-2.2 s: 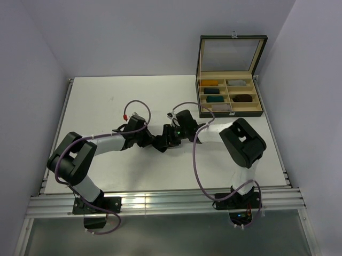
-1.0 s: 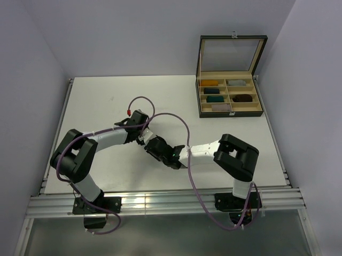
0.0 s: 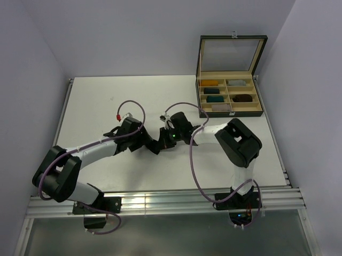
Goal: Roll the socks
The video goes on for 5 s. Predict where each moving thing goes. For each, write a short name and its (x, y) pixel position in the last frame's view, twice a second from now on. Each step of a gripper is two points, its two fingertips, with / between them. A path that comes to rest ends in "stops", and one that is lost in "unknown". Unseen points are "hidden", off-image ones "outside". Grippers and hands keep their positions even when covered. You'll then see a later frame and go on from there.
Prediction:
robot's left gripper: (141, 145)/(152, 139) (142, 146)/(151, 141) (148, 143)/(149, 142) (149, 141)/(150, 141) (150, 141)/(151, 141) (150, 141)/(151, 141) (147, 143)/(154, 139) (144, 145)/(152, 140) (146, 144)/(152, 139) (149, 141)/(150, 140) (149, 141)/(150, 141)
robot's right gripper: (156, 150)/(156, 150) (156, 150)/(156, 150) (156, 150)/(156, 150) (157, 141)/(162, 139) (152, 150)/(158, 143) (155, 151)/(158, 147) (157, 149)/(157, 149) (156, 150)/(156, 150) (155, 150)/(155, 150) (156, 147)/(160, 145) (148, 149)/(157, 140)

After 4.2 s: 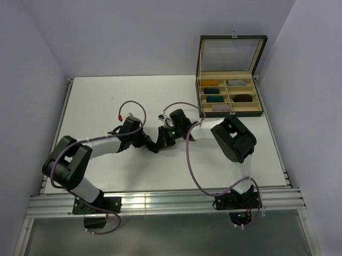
black sock: (152, 146) hidden hidden hidden hidden hidden hidden (244, 106) (245, 105) (247, 106) (249, 108)
robot's left gripper: (149, 141)/(150, 140) (149, 141)/(150, 141) (149, 141)/(150, 141) (150, 141)/(151, 141) (150, 141)/(151, 140) (126, 126)/(136, 118) (85, 115)/(99, 102) (88, 129)/(105, 118) (89, 131)/(106, 120) stops
robot's right gripper: (155, 150)/(155, 149) (153, 143)/(161, 138) (149, 153)/(157, 144) (149, 151)/(156, 144) (153, 147)/(154, 147) (162, 152)/(164, 151) (196, 112)/(198, 112) (236, 106)/(238, 107) (244, 103)/(245, 105) (247, 104)/(248, 106) (250, 107)/(252, 109)

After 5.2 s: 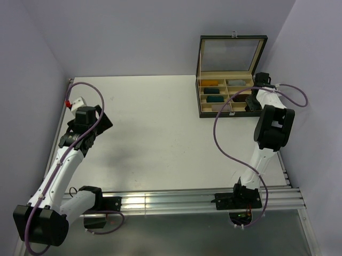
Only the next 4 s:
robot's left gripper: (90, 131)/(107, 121) (90, 131)/(107, 121) (90, 131)/(107, 121) (90, 131)/(107, 121) (90, 130)/(107, 120) (90, 130)/(107, 120) (76, 116)/(94, 104) (50, 128)/(69, 114) (54, 135)/(73, 121)
robot's right gripper: (250, 108)/(251, 110) (246, 108)/(247, 110) (244, 105)/(247, 110) (241, 106)/(246, 112) (242, 105)/(248, 112) (247, 95)/(255, 103) (274, 104)/(290, 116) (267, 136)/(286, 143) (267, 139)/(285, 146)

